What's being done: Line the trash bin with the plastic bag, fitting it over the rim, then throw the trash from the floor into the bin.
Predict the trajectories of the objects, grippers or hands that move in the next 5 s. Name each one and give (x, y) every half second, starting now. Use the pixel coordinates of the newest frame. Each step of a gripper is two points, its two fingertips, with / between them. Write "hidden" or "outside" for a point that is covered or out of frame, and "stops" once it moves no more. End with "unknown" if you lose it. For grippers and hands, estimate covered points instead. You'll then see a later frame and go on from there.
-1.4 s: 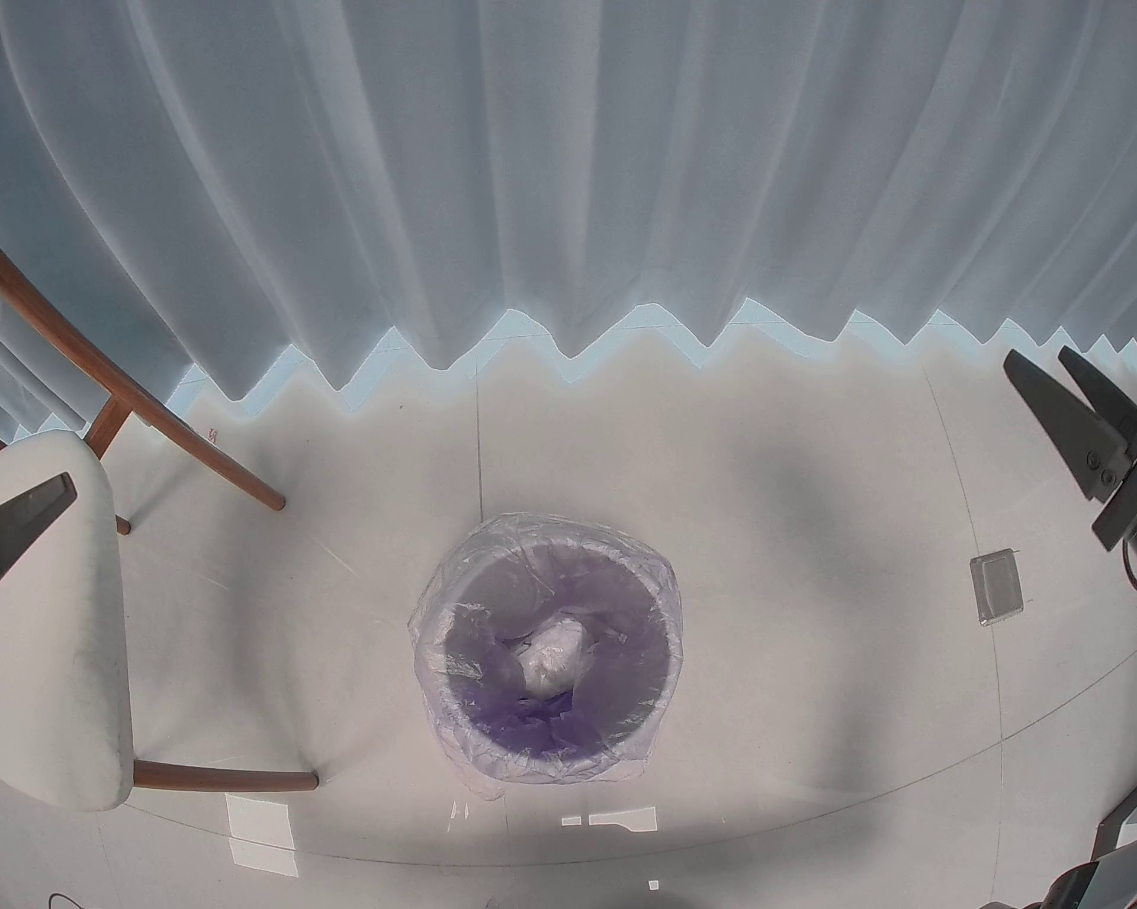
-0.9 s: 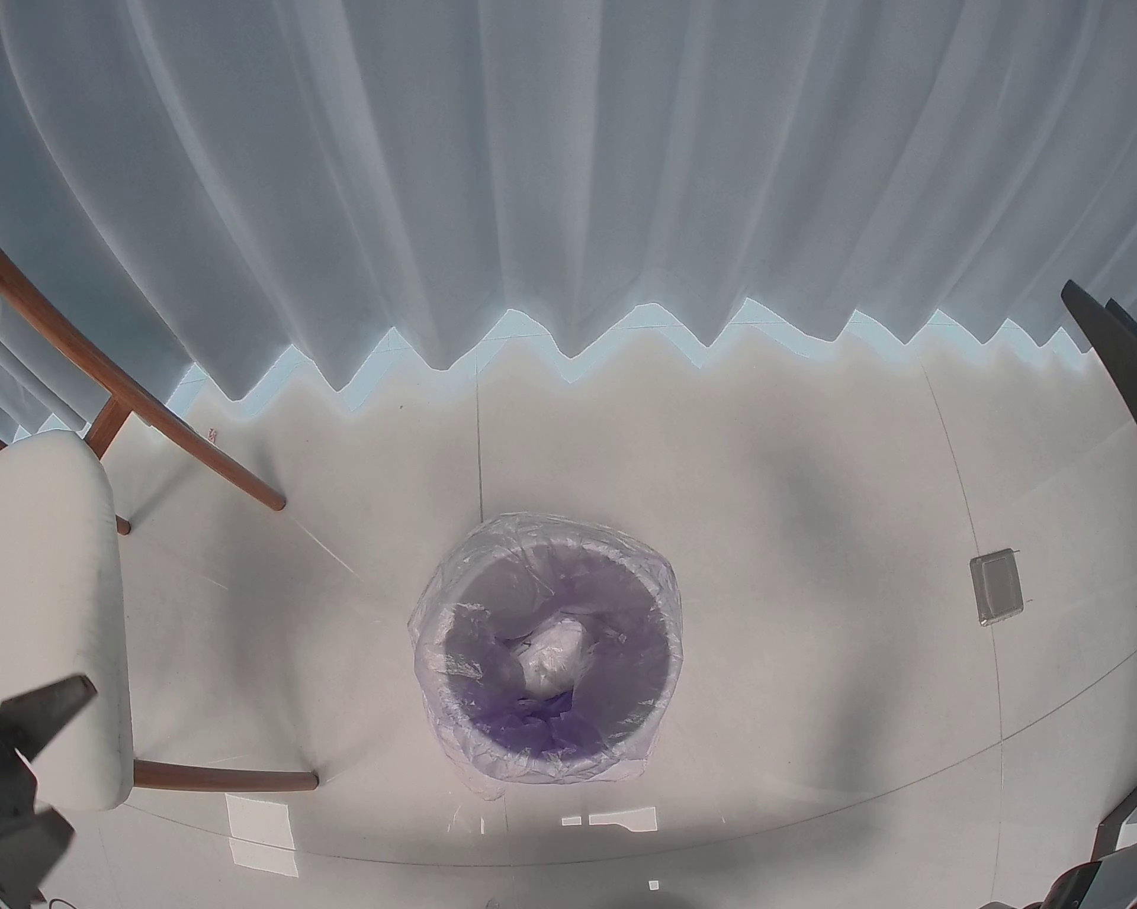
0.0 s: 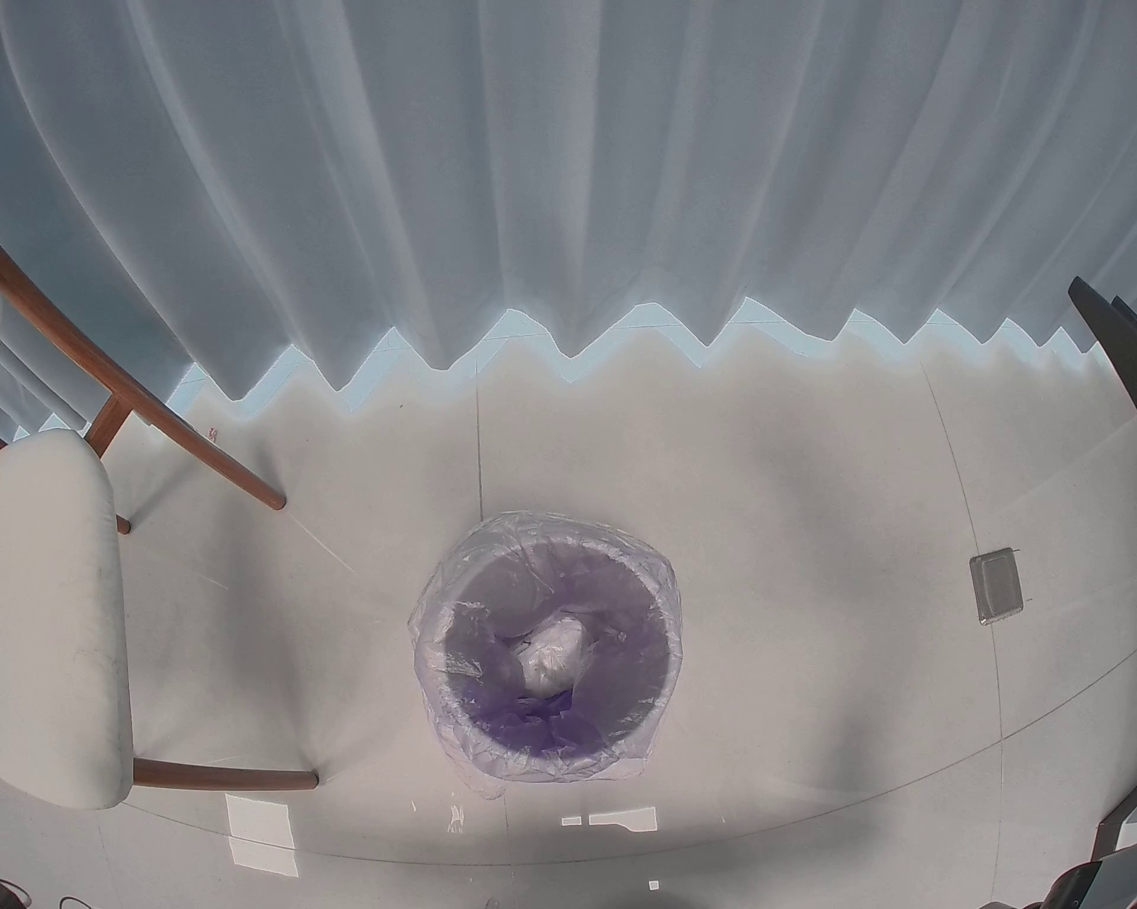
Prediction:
robot's left gripper: outside (187, 886)/outside (90, 773)/(156, 838) (47, 764)/(123, 796) (61, 767)/(141, 812) (80, 780)/(167, 835) (79, 778)/(166, 834) stops
robot's right gripper: (1078, 294)/(1112, 311) (1080, 291)/(1114, 308) (1082, 288)/(1116, 305) (1083, 288)/(1117, 305) (1085, 287)/(1119, 304) (1061, 358)/(1111, 352) (1044, 449)/(1110, 432) (1098, 523)/outside (1116, 640)/outside (1058, 761)/(1120, 713) (1058, 766)/(1118, 716)

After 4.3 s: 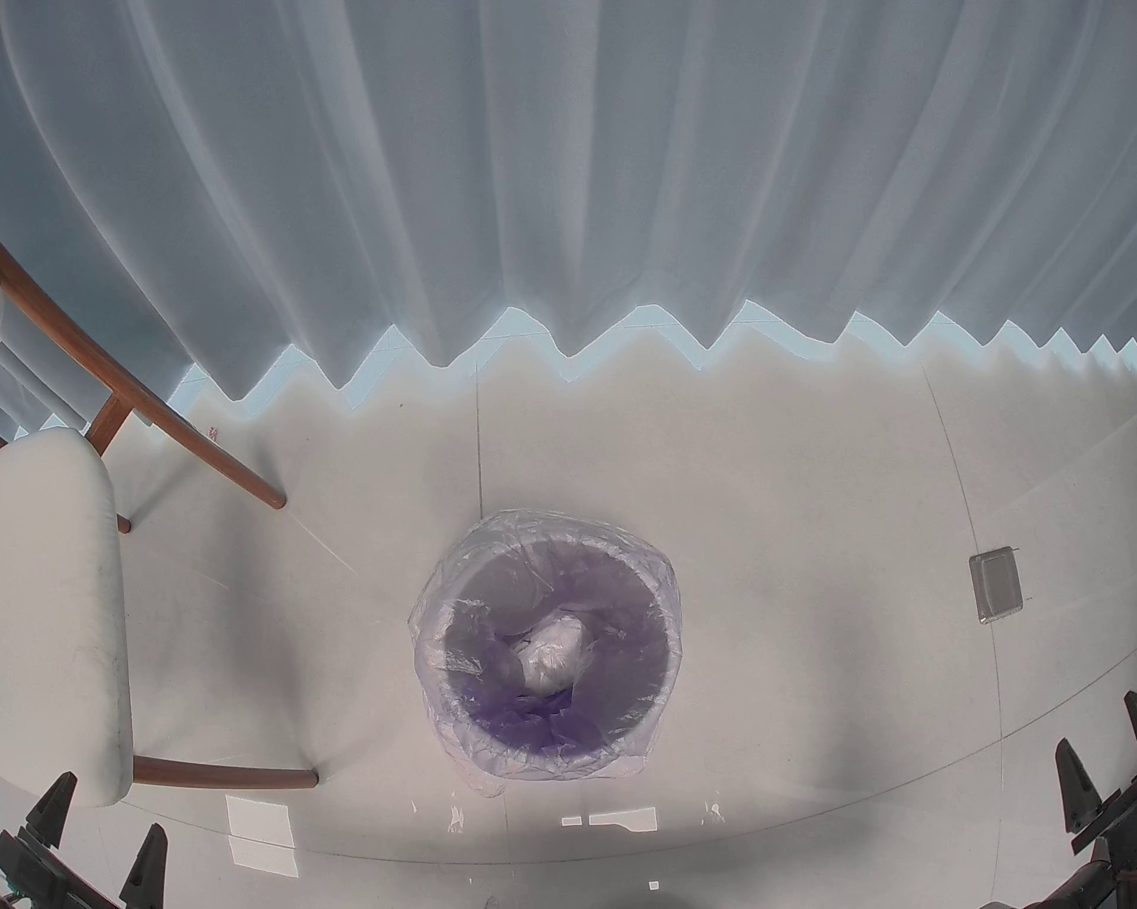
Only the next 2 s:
robot's right gripper: (1061, 746)/(1124, 701) (1042, 789)/(1102, 724) (1066, 755)/(1129, 711) (1053, 771)/(1121, 711) (1047, 796)/(1114, 717)

